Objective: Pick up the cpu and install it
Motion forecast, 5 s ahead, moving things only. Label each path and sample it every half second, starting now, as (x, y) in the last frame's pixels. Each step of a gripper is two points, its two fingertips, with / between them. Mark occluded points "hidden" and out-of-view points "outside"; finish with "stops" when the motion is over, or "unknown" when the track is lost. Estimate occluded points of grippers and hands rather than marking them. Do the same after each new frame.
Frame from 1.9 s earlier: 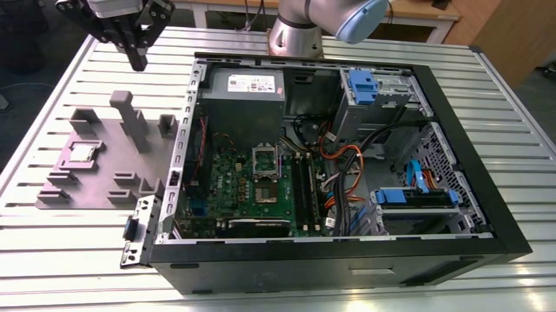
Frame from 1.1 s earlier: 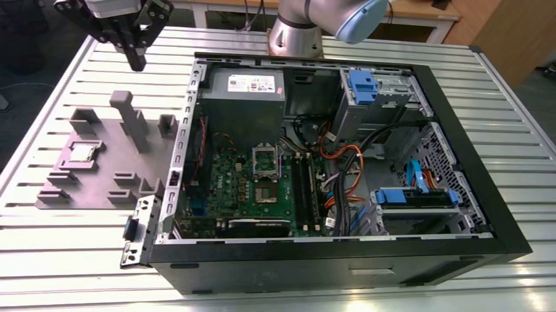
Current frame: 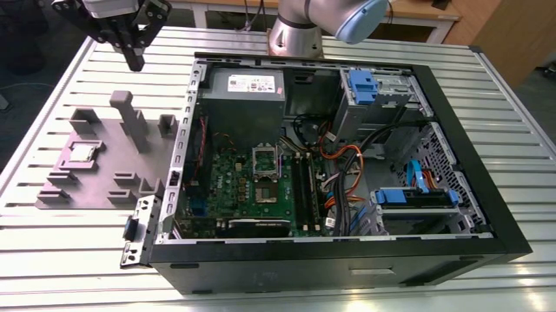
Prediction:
gripper: (142, 72)/(141, 72) (141, 72)/(140, 72) (140, 72)/(139, 72) (139, 72)/(138, 72) (137, 72)/(137, 72) (134, 72)/(134, 72) (132, 72)/(132, 72) (130, 72)/(130, 72) (129, 72)/(129, 72) stops

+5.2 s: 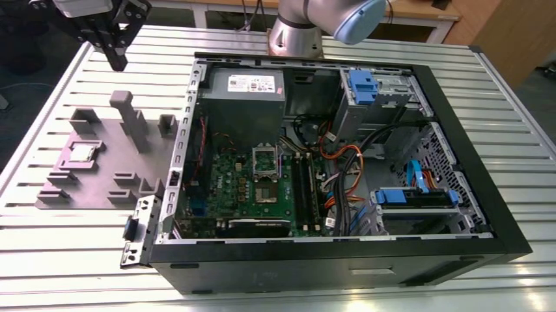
gripper: (124, 72)/(124, 72) (122, 72)/(122, 72) (120, 72)/(119, 72) (118, 72)/(118, 72) (114, 72)/(114, 72) (107, 73)/(107, 73) (95, 73)/(95, 73) (80, 74)/(79, 74) (65, 77)/(65, 77) (51, 78)/(51, 78) (37, 78)/(37, 78)

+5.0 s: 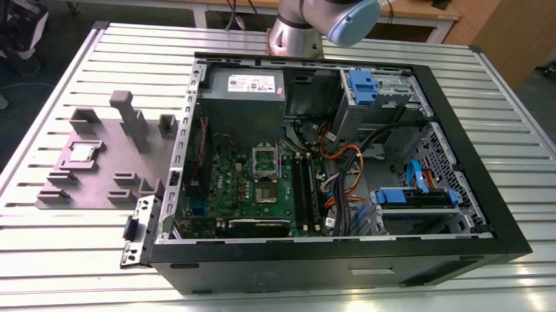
gripper: (37, 78)/(37, 78) (28, 79)/(28, 79) (25, 79)/(25, 79) (25, 79)/(25, 79) (25, 79)/(25, 79) (25, 79)/(25, 78) (25, 79)/(24, 78) (32, 79)/(18, 78) (40, 78)/(8, 76) stops

